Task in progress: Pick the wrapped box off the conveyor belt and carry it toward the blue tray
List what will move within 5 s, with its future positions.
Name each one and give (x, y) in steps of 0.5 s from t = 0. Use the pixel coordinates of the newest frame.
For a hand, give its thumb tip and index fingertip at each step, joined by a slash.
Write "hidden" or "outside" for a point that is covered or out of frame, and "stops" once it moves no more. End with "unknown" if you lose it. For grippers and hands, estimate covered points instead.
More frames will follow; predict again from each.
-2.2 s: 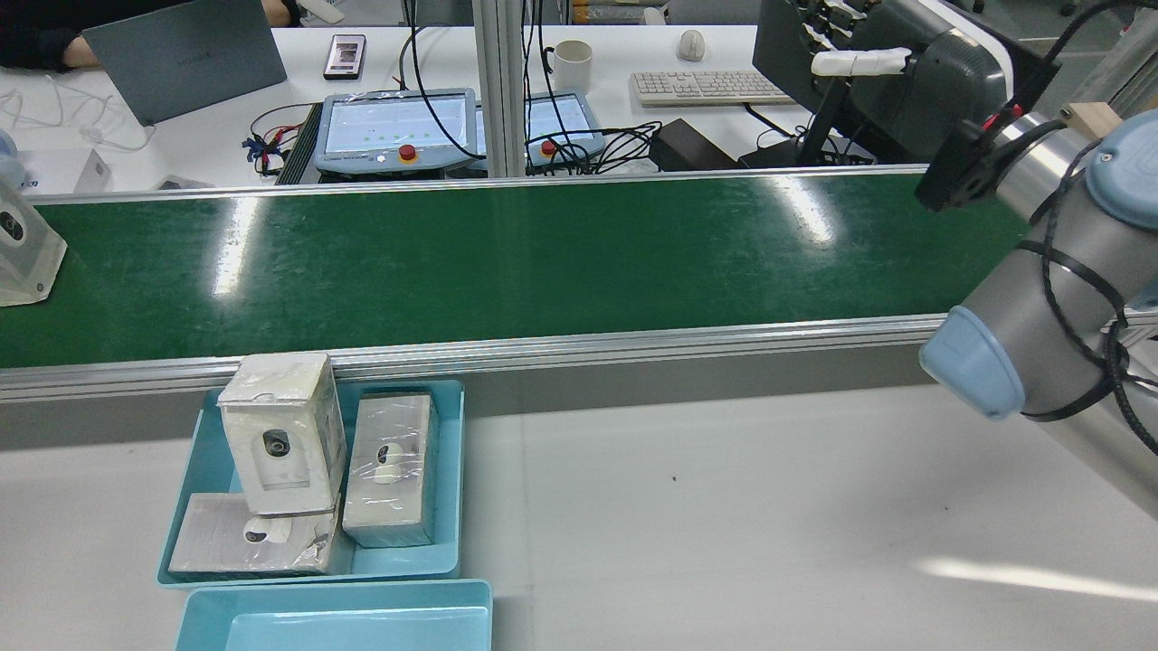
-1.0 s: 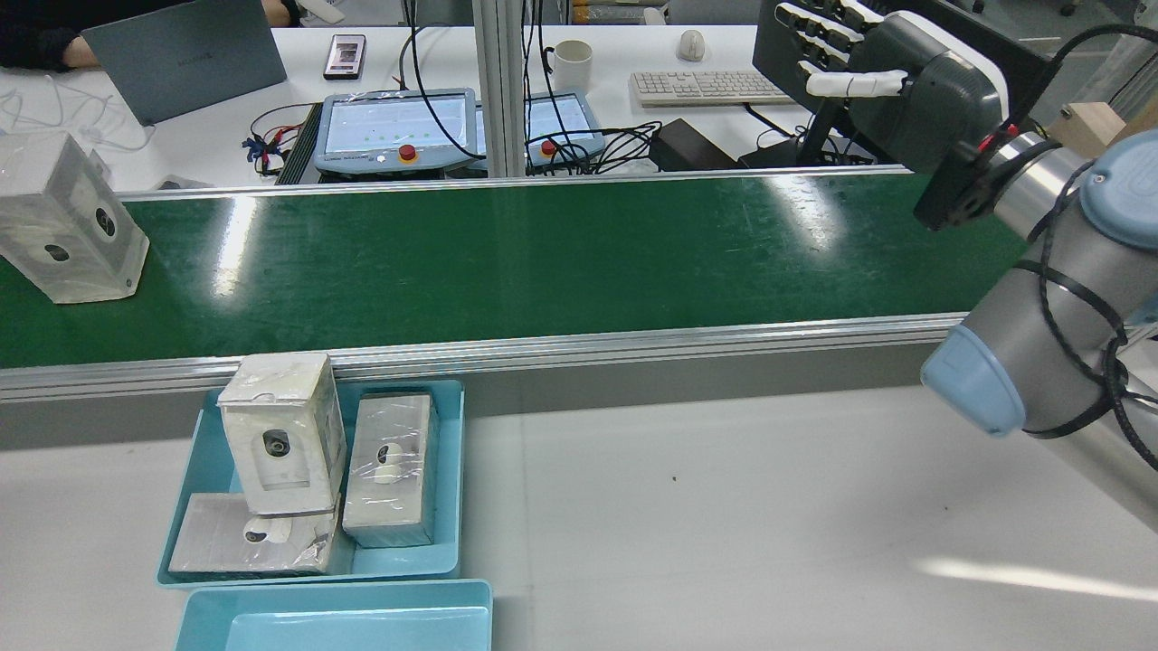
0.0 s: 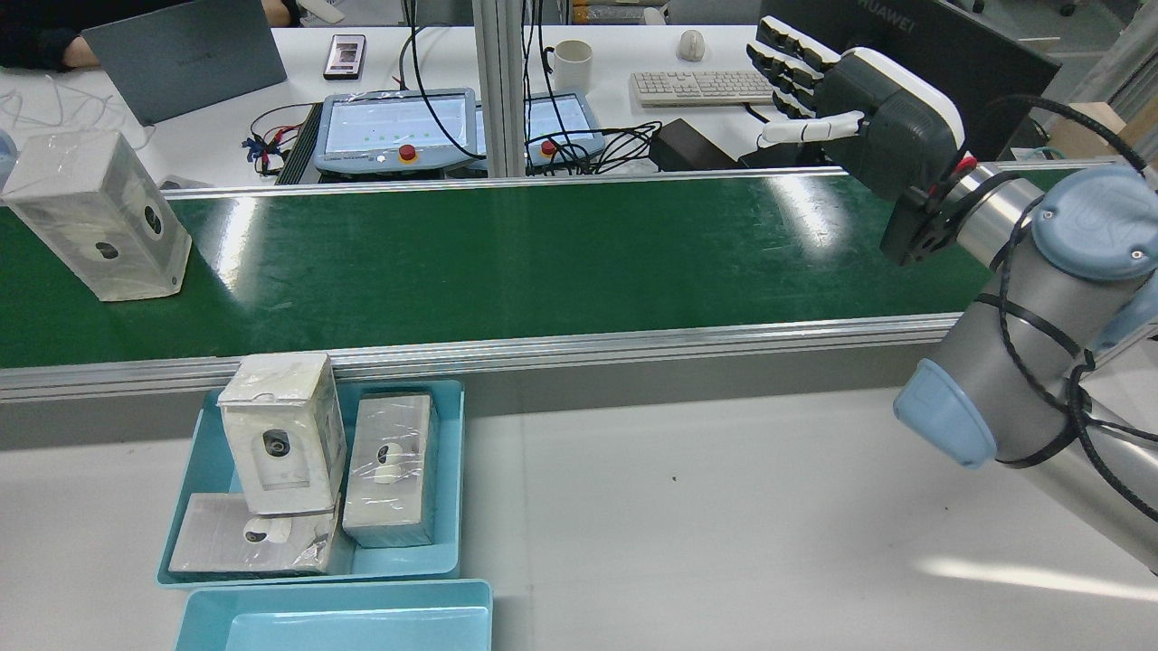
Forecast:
plastic-wrapped white box: (99, 215) (137, 213) (170, 212) (203, 211) (232, 210) (256, 209) (283, 208) (311, 207) (347, 206) (379, 204) (396, 204)
black and white five-fingered robot hand: (762, 132)/(751, 60) (767, 134)/(753, 63) (757, 136)/(742, 68) (747, 138)/(731, 73) (738, 139)/(722, 78) (734, 140)/(719, 78) (730, 141)/(715, 79) (723, 142)/(710, 80) (710, 143)/(701, 82) (700, 143)/(695, 83) (700, 143)/(695, 83)

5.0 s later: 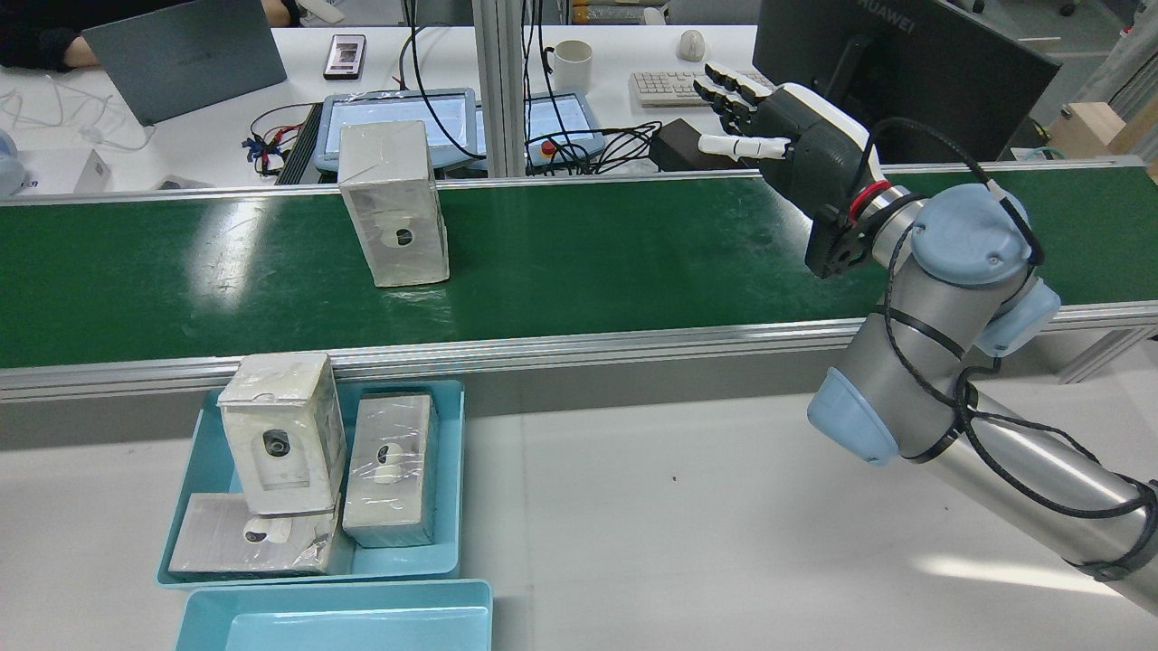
plastic-wrapped white box: (393, 204) (428, 203) (462, 201) (490, 200) (522, 199) (550, 198) (576, 197) (605, 196) (637, 195) (652, 193) (661, 188)
black and white five-fingered robot hand: (700, 143)/(695, 83) (700, 143)/(695, 83) (697, 148)/(691, 88) (685, 161)/(679, 99) (671, 179)/(669, 106) (658, 196)/(660, 109) (648, 202)/(650, 114) (642, 207)/(643, 122) (637, 212)/(637, 131) (637, 210)/(638, 135) (640, 194)/(649, 131)

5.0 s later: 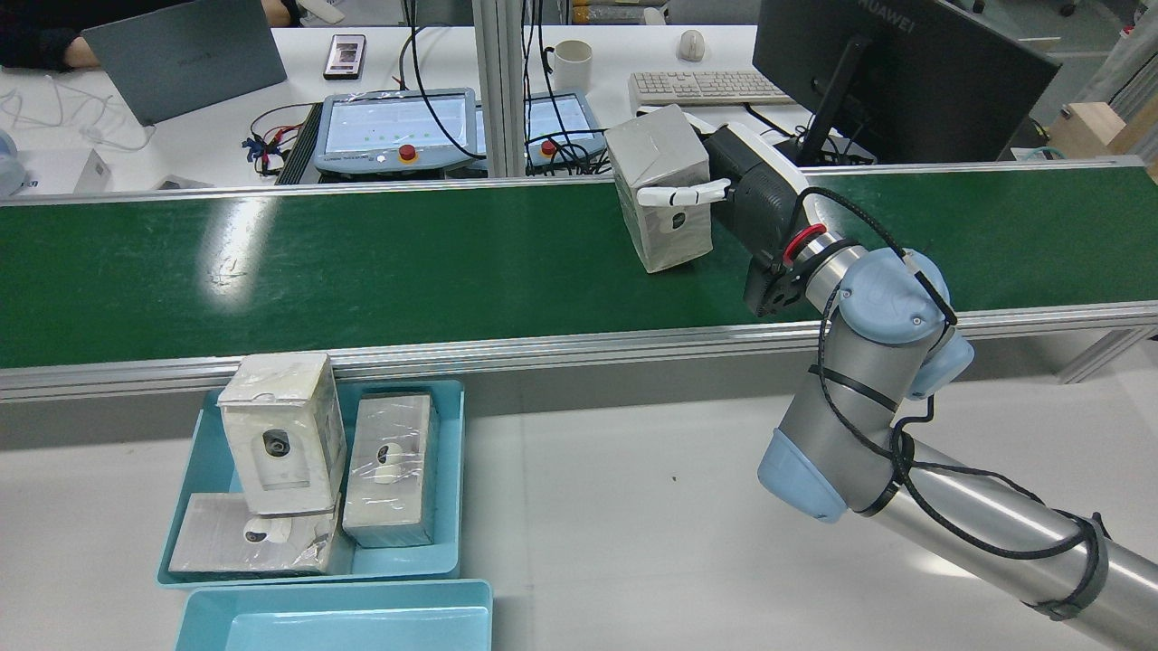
plastic-wrapped white box: (660, 188) (666, 191) (609, 200) (535, 211) (417, 341) (365, 434) (348, 458) (337, 469) (337, 467) (361, 485) (364, 485)
black and white five-fingered robot hand: (639, 195)/(648, 132) (651, 176)/(663, 125) (596, 178)/(609, 120) (524, 186)/(536, 117) (389, 346)/(409, 242) (327, 457)/(346, 345) (307, 483)/(327, 369) (294, 513)/(312, 387) (288, 513)/(295, 354) (297, 510)/(318, 309) (309, 485)/(324, 269)

